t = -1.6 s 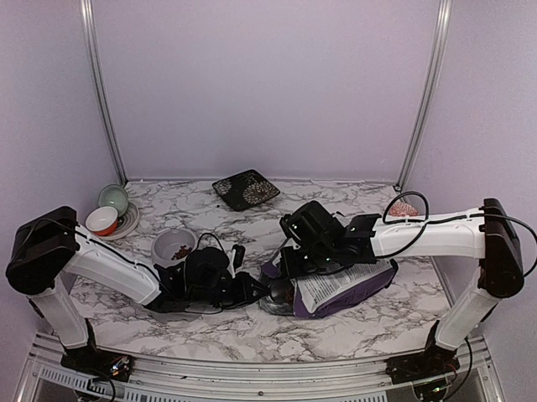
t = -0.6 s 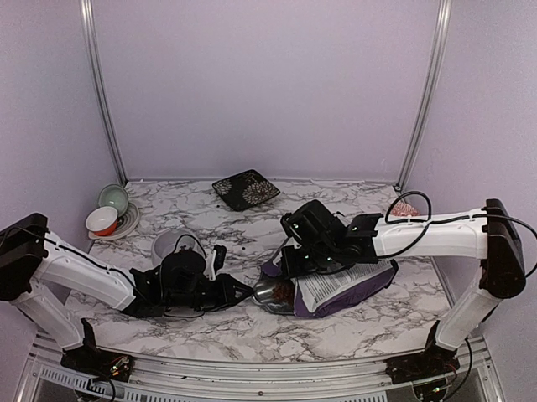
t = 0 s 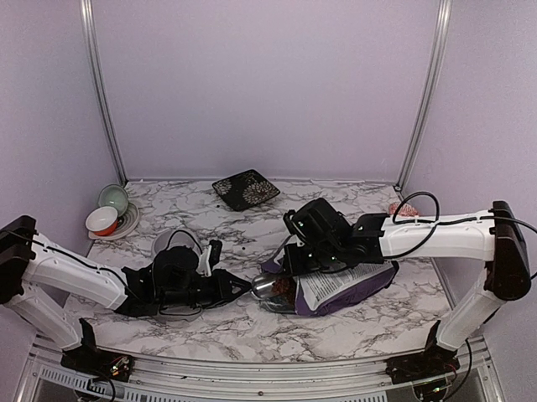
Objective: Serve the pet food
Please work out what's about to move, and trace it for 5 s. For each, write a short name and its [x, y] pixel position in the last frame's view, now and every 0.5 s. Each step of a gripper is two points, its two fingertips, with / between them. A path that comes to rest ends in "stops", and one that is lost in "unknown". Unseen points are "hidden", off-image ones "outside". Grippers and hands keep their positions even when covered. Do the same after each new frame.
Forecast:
metal scoop: [265, 286] [264, 279] [263, 273] [266, 268] [269, 257] [271, 249] [269, 242] [249, 229] [220, 219] [196, 222] [175, 238]
purple pet food bag: [331, 281] [333, 275] [336, 268] [341, 263] [344, 261] [346, 261] stops
robot's left gripper: [247, 287]/[250, 286] [245, 282]/[248, 280] [245, 275]/[247, 273] [247, 271]/[249, 269] [249, 259]/[250, 256] [250, 253]/[251, 250] [247, 248]/[248, 245] [228, 233]/[228, 229] [200, 226]/[200, 222] [175, 233]/[175, 229] [154, 249]/[154, 245]
robot's right gripper: [284, 265]/[284, 265] [287, 255]/[287, 255] [296, 242]/[296, 242] [307, 229]/[307, 229] [316, 227]/[316, 227] [321, 226]/[321, 226] [321, 226]/[321, 226] stops

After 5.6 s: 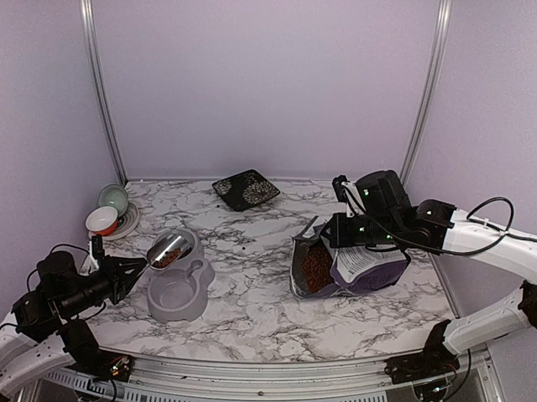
metal scoop: [163, 255] [159, 264] [156, 271] [154, 278] [154, 283] [155, 284] [156, 285] [157, 286] [166, 281] [186, 270] [195, 266]
gray double pet bowl: [180, 275] [180, 275] [180, 275] [180, 275] [180, 275] [180, 275] [180, 275] [180, 275] [184, 271] [196, 264] [204, 259]
robot's left gripper: [144, 265]/[145, 262] [141, 272]/[141, 269] [140, 280]/[141, 277] [138, 286]/[139, 282] [137, 288]/[139, 285] [138, 288]/[141, 285] [140, 289]/[143, 287] [143, 289]/[147, 287] [154, 284]/[157, 282] [176, 272]/[180, 270] [196, 263]/[200, 261]
robot's right gripper: [323, 230]/[323, 230] [323, 230]/[323, 230] [323, 230]/[323, 230] [323, 230]/[323, 230] [322, 232]/[322, 232] [321, 233]/[321, 233] [322, 234]/[322, 234] [322, 234]/[322, 234] [324, 235]/[324, 235] [329, 236]/[329, 236] [337, 237]/[337, 237]

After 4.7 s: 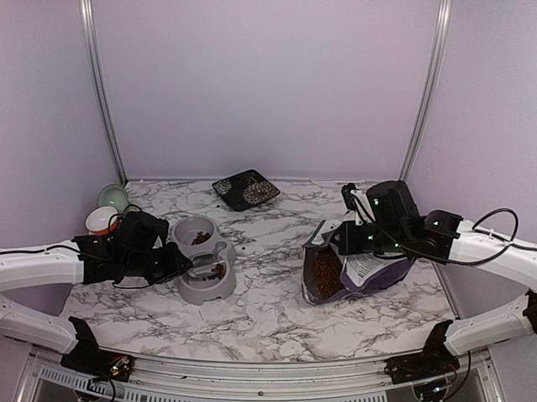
metal scoop: [197, 264] [192, 267] [188, 271] [193, 262] [219, 260] [253, 266] [274, 271] [290, 271] [297, 273] [302, 272] [305, 274]
robot's left gripper: [188, 266]/[192, 265] [190, 263]/[194, 261] [176, 272]/[180, 271] [178, 261]/[182, 260] [207, 259]/[210, 259] [235, 264]/[237, 264] [253, 274]/[256, 275] [275, 269]/[278, 270] [288, 270]/[292, 272] [286, 270]/[291, 273] [294, 271]/[298, 274]
robot's right gripper: [332, 236]/[332, 236] [337, 238]/[337, 238] [336, 239]/[336, 239] [336, 240]/[336, 240] [335, 241]/[335, 241] [329, 245]/[329, 245] [320, 241]/[320, 241] stops

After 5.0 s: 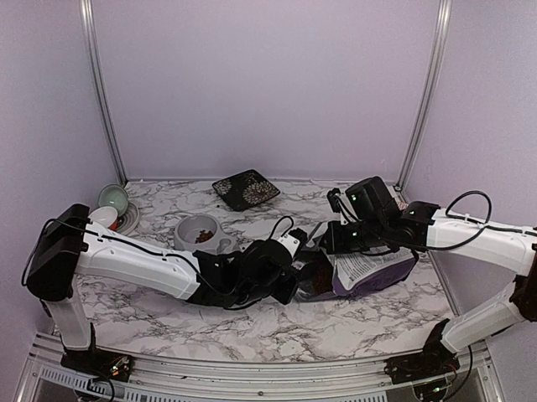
metal scoop: [305, 274] [306, 277] [308, 283] [308, 286] [311, 286] [312, 286] [314, 286] [314, 285] [311, 279] [307, 276] [304, 273]
robot's left gripper: [293, 271]/[298, 274] [296, 274]/[300, 277] [300, 283]/[305, 285] [301, 287]/[306, 288] [301, 286]/[305, 286] [303, 288]/[306, 287] [305, 287]/[309, 286] [306, 288]/[309, 286] [300, 278]/[303, 277] [294, 276]/[297, 275] [287, 270]/[290, 269]

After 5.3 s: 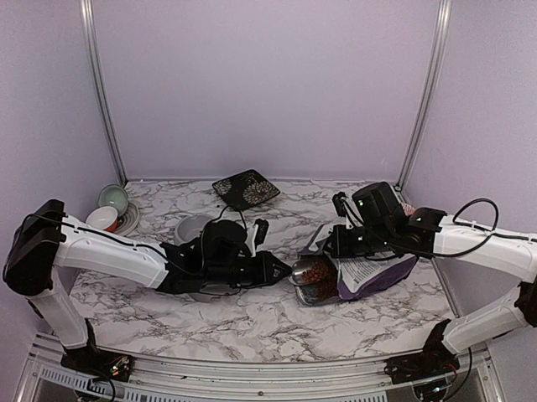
metal scoop: [301, 271] [299, 271] [296, 271] [294, 270] [291, 269] [271, 261] [250, 253] [230, 249] [210, 246] [198, 251] [192, 257]
robot's left gripper: [286, 271]/[289, 270] [284, 270]/[287, 269] [280, 273]/[283, 271] [280, 271]/[282, 268] [273, 270]/[275, 268] [258, 264]/[259, 262] [231, 257]/[232, 255] [211, 255]/[211, 252] [191, 253]/[192, 250] [180, 259]/[180, 256] [174, 264]/[175, 261]

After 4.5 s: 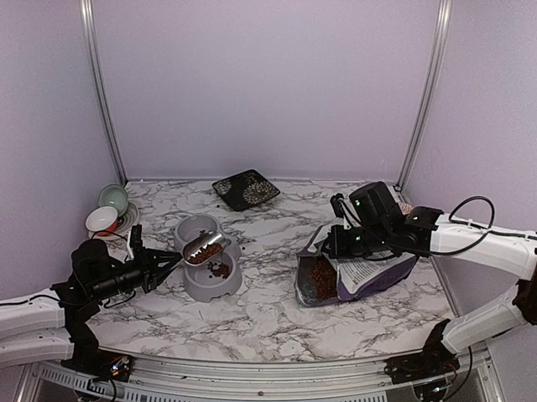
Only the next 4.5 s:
metal scoop: [197, 251] [192, 258] [187, 263] [184, 264] [183, 264] [183, 264] [185, 266] [187, 266] [186, 263] [182, 262]
robot's left gripper: [180, 259]/[180, 256] [174, 264]/[175, 261] [171, 271]/[172, 268] [169, 272]/[171, 270] [168, 267]/[171, 265] [168, 267]/[171, 266] [171, 269]/[174, 267] [174, 270]/[178, 268] [174, 265]/[177, 264] [171, 263]/[175, 262]

